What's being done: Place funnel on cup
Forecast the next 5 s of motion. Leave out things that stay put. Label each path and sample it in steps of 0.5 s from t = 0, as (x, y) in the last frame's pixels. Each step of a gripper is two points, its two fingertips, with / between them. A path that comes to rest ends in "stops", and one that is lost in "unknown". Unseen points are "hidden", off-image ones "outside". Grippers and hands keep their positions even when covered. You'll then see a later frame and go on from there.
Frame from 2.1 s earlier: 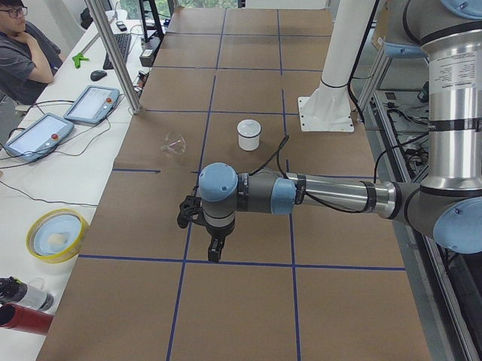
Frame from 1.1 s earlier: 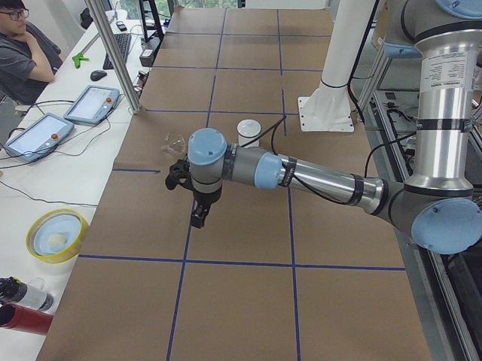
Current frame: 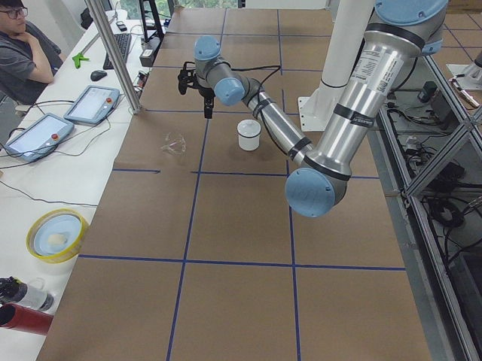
white round lid: (249, 128) (249, 128) (249, 128) (249, 128) (249, 128) (249, 128) (249, 128) (249, 126) (250, 121) (250, 115) (252, 119)
robot's left gripper: (210, 118)/(211, 99) (215, 112)/(209, 94) (220, 105)/(217, 87) (240, 111)/(239, 96) (253, 119)/(250, 105) (251, 127)/(248, 114) (250, 128)/(248, 117) (250, 128)/(248, 119) (250, 127)/(249, 122) (250, 117)/(249, 112) (254, 117)/(254, 111)

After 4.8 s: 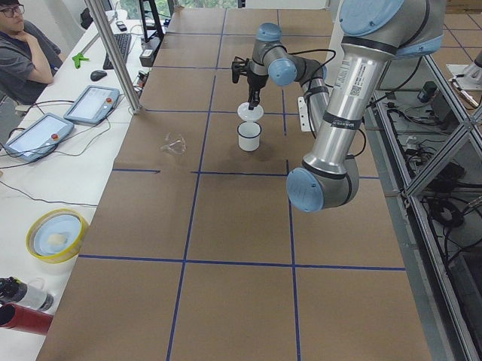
white round lid: (250, 112) (254, 127) (257, 143) (261, 158) (262, 160) stops
robot's left gripper: (251, 111)/(250, 105) (256, 131)/(256, 124) (257, 151)/(257, 145) (262, 158)/(262, 152) (263, 160)/(262, 154) (263, 162)/(263, 155) (261, 160)/(260, 144) (242, 136)/(236, 118) (213, 122)/(201, 107) (190, 136)/(176, 123) (180, 145)/(167, 132)

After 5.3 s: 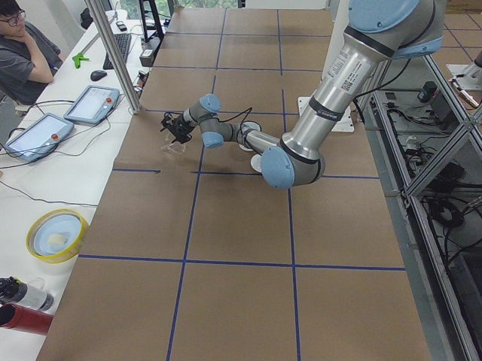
clear glass funnel: (174, 144) (172, 144) (171, 144) (173, 135) (179, 115) (199, 102) (232, 95) (247, 105) (250, 115) (249, 124) (250, 127)
robot's left gripper: (173, 142)/(163, 132) (170, 142)/(160, 132) (168, 139)/(161, 132) (164, 134)/(164, 134) (168, 111)/(167, 111) (188, 87)/(187, 86) (223, 85)/(222, 84) (246, 98)/(245, 98) (241, 111)/(241, 110) (243, 118)/(242, 118) (246, 119)/(246, 119)

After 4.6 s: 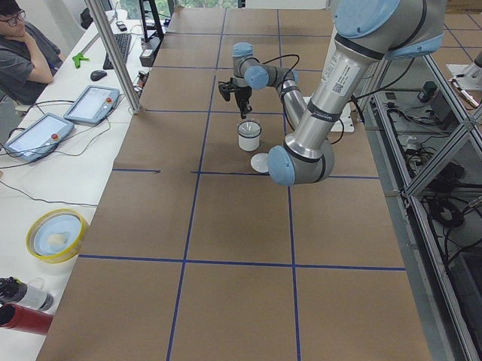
robot's left gripper: (244, 119)/(244, 119) (247, 120)/(246, 119) (247, 119)/(247, 119) (249, 121)/(244, 113) (238, 126)/(237, 112) (218, 164)/(225, 147) (213, 241)/(224, 218) (228, 277)/(235, 249) (233, 284)/(238, 256) (229, 275)/(235, 247) (226, 268)/(233, 241)

